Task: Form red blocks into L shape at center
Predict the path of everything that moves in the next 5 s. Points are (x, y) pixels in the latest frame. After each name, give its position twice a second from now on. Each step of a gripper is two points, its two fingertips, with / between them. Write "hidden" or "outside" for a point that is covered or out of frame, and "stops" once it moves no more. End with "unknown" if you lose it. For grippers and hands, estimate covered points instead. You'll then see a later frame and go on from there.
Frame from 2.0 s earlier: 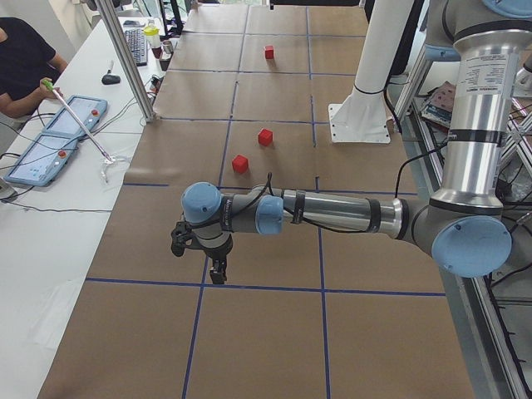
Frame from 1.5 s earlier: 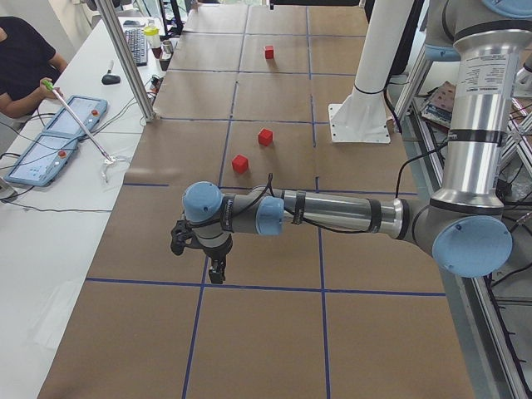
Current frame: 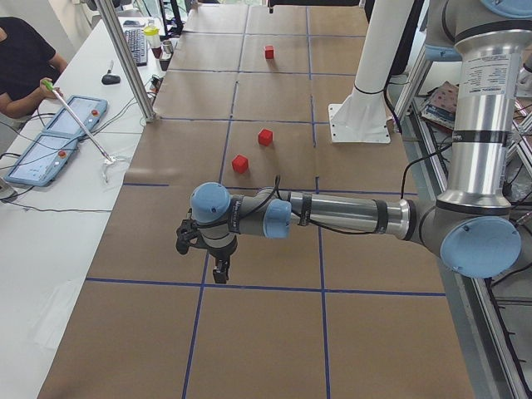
red cube: (269, 52) (269, 52) (269, 52) (269, 52) (269, 52) (267, 53) (264, 61) (269, 79) (273, 96) (273, 110) (274, 113)
robot's left gripper: (225, 278)/(230, 249) (224, 276)/(230, 248) (225, 276)/(230, 248) (225, 276)/(230, 248) (224, 275)/(230, 247) (225, 274)/(230, 245) (225, 272)/(231, 243) (224, 270)/(230, 242) stops
robot's right gripper: (273, 19)/(271, 14) (272, 38)/(270, 31) (272, 49)/(269, 42) (270, 55)/(267, 48) (270, 57)/(268, 51) (268, 57)/(267, 53) (264, 65)/(263, 61) (268, 83)/(268, 79) (271, 101)/(272, 96) (270, 116)/(273, 110) (272, 120)/(274, 113)

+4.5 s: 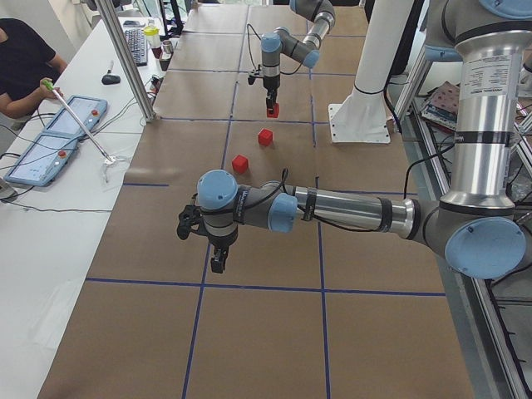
robot's left gripper: (221, 267)/(229, 239) (221, 267)/(229, 240) (222, 268)/(229, 240) (222, 268)/(229, 240) (222, 268)/(229, 240) (222, 268)/(229, 240) (222, 268)/(229, 240) (222, 266)/(229, 238) (228, 220)/(237, 197) (243, 164)/(254, 145) (259, 146)/(269, 130)
robot's right gripper: (270, 116)/(273, 110) (272, 120)/(274, 113) (273, 121)/(274, 114) (274, 122)/(275, 115) (275, 122)/(276, 116) (275, 123)/(276, 116) (275, 123)/(276, 114) (275, 115)/(275, 105) (275, 91)/(276, 83) (272, 79)/(274, 71) (274, 71)/(277, 63)

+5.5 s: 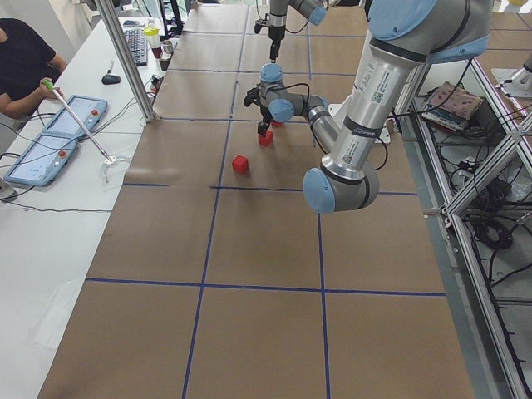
red cube: (265, 137) (265, 137) (265, 137) (264, 135) (259, 127) (261, 120) (263, 115) stops
robot's left gripper: (264, 137)/(274, 123) (261, 139)/(271, 126) (262, 141)/(271, 130) (260, 139)/(266, 133) (255, 130)/(260, 123) (258, 123)/(260, 116) (262, 119)/(263, 112) (263, 122)/(263, 115) stops

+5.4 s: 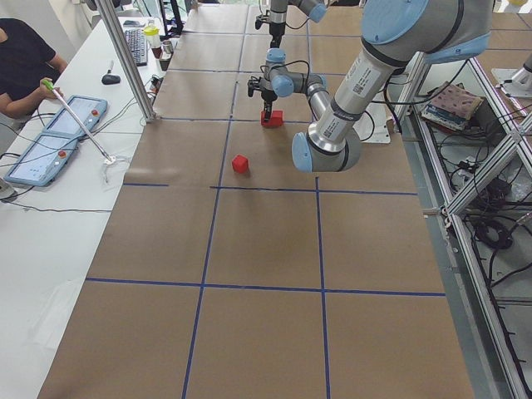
robot's left gripper: (266, 123)/(266, 115) (266, 122)/(266, 115) (266, 122)/(267, 109) (263, 121)/(266, 108) (243, 136)/(250, 123) (227, 155)/(237, 142) (229, 166)/(239, 152) (230, 168)/(240, 155) (232, 169)/(243, 156) (235, 168)/(245, 156) (237, 160)/(243, 152)

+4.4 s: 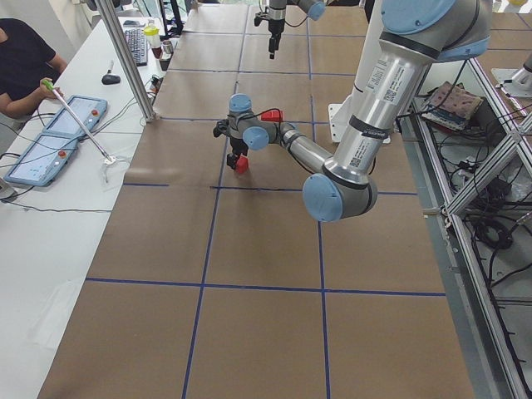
red cube: (240, 164) (240, 158) (250, 147) (263, 135) (273, 124) (273, 126) (271, 127) (270, 128) stops
robot's left gripper: (234, 169)/(245, 156) (237, 164)/(243, 156) (242, 149)/(244, 141) (268, 141)/(263, 133) (279, 126)/(270, 121) (278, 129)/(268, 126) (276, 132)/(265, 131) (275, 131)/(264, 129) (273, 129)/(262, 128) stops

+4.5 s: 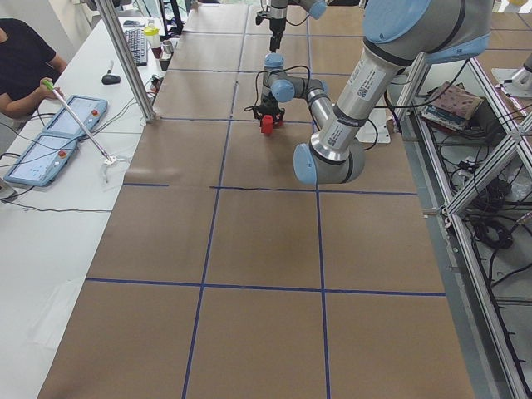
robot's left gripper: (273, 128)/(262, 127) (272, 127)/(261, 126) (272, 128)/(261, 126) (272, 128)/(261, 126) (272, 128)/(261, 126) (275, 124)/(257, 122) (278, 119)/(260, 116) (274, 116)/(256, 111) (269, 124)/(253, 114) (258, 144)/(249, 128) (253, 173)/(249, 153)
robot's right gripper: (274, 60)/(278, 52) (274, 60)/(278, 52) (274, 60)/(278, 52) (274, 60)/(278, 52) (274, 60)/(278, 52) (274, 60)/(278, 52) (274, 59)/(278, 51) (270, 52)/(276, 45) (262, 37)/(268, 31) (262, 28)/(266, 22) (264, 16)/(266, 10)

